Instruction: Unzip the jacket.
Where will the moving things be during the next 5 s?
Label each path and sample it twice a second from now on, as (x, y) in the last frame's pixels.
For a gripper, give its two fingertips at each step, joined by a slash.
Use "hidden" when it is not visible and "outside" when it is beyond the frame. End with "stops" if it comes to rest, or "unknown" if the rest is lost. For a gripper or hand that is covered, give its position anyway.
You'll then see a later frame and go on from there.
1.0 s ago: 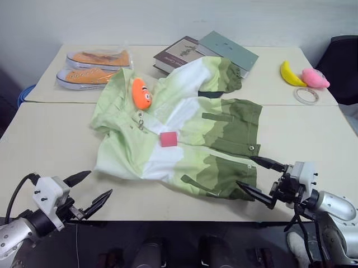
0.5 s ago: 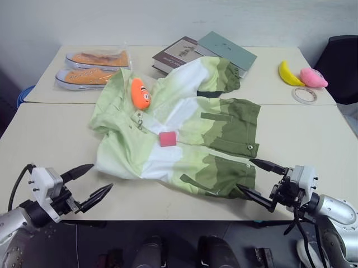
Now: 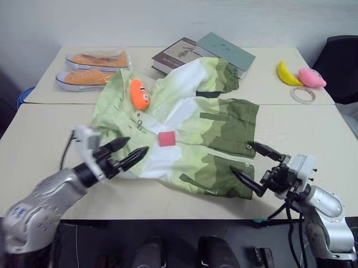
green and white jacket: (177, 130) (175, 129) (172, 129) (173, 128) (173, 128) (173, 128) (175, 135) (181, 150) (187, 164) stops
pink block: (168, 139) (144, 136) (114, 132) (51, 137) (34, 166) (29, 172) (30, 172) (34, 171) (36, 169) stops
orange plush zipper charm: (141, 94) (138, 94) (135, 95) (136, 93) (136, 93) (136, 93) (137, 99) (138, 113) (140, 127) (147, 125) (163, 134)
left gripper: (130, 138)/(149, 147) (128, 132)/(143, 137) (109, 128)/(118, 132) (55, 132)/(61, 135) (24, 144)/(47, 146) (62, 135)/(80, 154) (130, 165)/(132, 184) (141, 191)/(144, 198) (144, 190)/(147, 209) (143, 133)/(155, 138) (164, 135)/(168, 138)
right gripper: (248, 143)/(230, 167) (239, 143)/(223, 169) (228, 154)/(216, 184) (215, 165)/(208, 198) (217, 161)/(209, 193) (224, 166)/(216, 195) (224, 173)/(216, 201) (240, 170)/(232, 198) (248, 155)/(241, 182) (240, 145)/(229, 172) (237, 147)/(225, 173)

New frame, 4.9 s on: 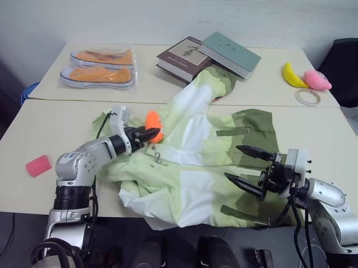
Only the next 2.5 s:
pink block: (36, 169) (36, 169) (36, 169) (36, 169) (36, 169) (42, 174)
orange plush zipper charm: (154, 127) (199, 163) (205, 174) (248, 167) (291, 159) (347, 144)
left gripper: (157, 128)/(161, 130) (196, 159)/(199, 171) (169, 154)/(172, 178) (162, 154)/(165, 176) (155, 154)/(158, 175) (153, 157)/(158, 178)
right gripper: (235, 147)/(224, 173) (243, 147)/(230, 174) (210, 158)/(209, 184) (247, 161)/(246, 176) (284, 164)/(282, 167) (346, 149)/(344, 153)

